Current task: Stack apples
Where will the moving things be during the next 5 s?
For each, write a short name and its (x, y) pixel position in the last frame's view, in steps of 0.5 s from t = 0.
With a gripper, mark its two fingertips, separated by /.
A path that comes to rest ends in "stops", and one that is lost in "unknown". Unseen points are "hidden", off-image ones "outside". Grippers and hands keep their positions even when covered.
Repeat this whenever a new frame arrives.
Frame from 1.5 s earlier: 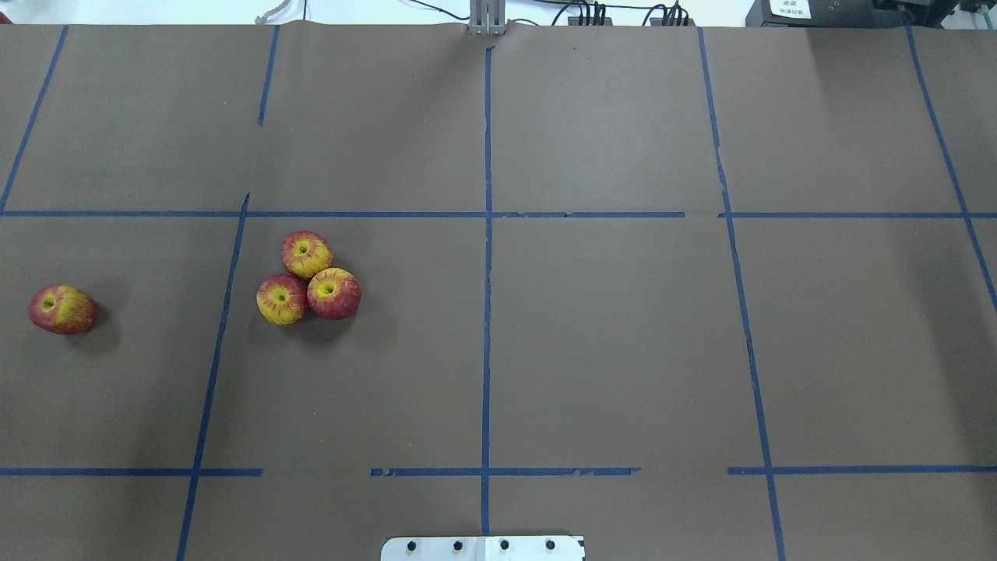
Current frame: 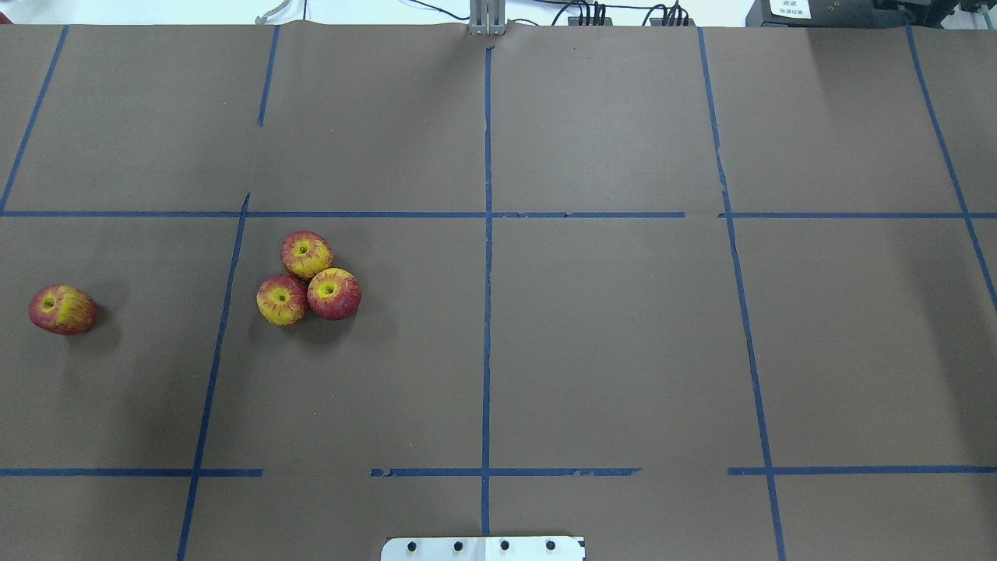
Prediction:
red-yellow apple: (62, 310) (60, 309) (58, 309) (61, 310) (59, 310) (58, 313) (106, 284) (169, 271) (232, 271) (284, 271) (285, 273)
robot's left gripper: outside (4, 285)/(62, 281) (32, 296)/(92, 295) (26, 292)/(86, 293) (26, 300)/(86, 301) (34, 308)/(86, 309) (69, 298)/(119, 296) (196, 252)/(248, 243) (262, 277)/(311, 268) stops

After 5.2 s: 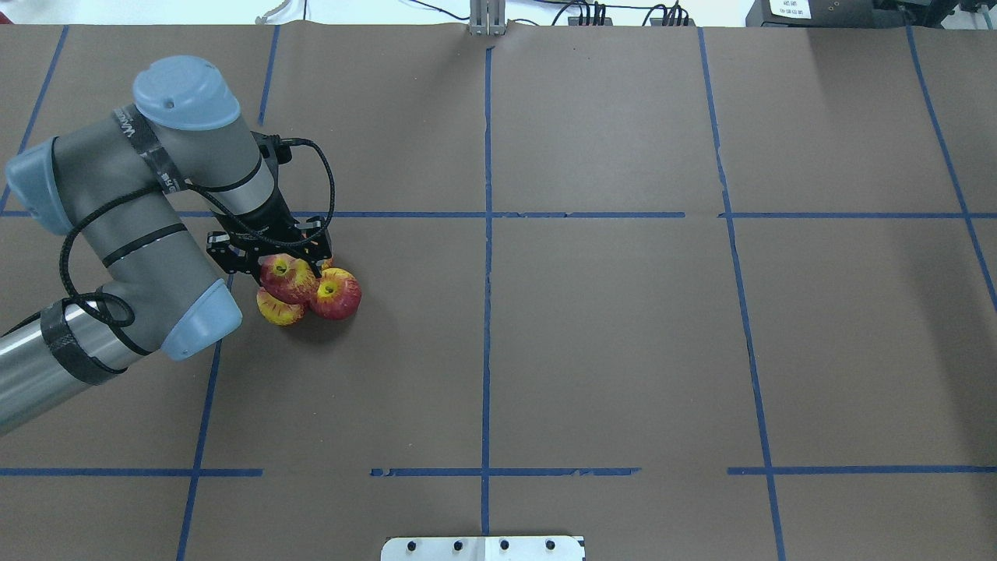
robot's left gripper: (267, 280)/(316, 273) (271, 280)/(320, 274) (272, 272)/(320, 267) (261, 270)/(322, 263) (200, 232)/(268, 226) (27, 166)/(101, 170) outside outside outside outside outside

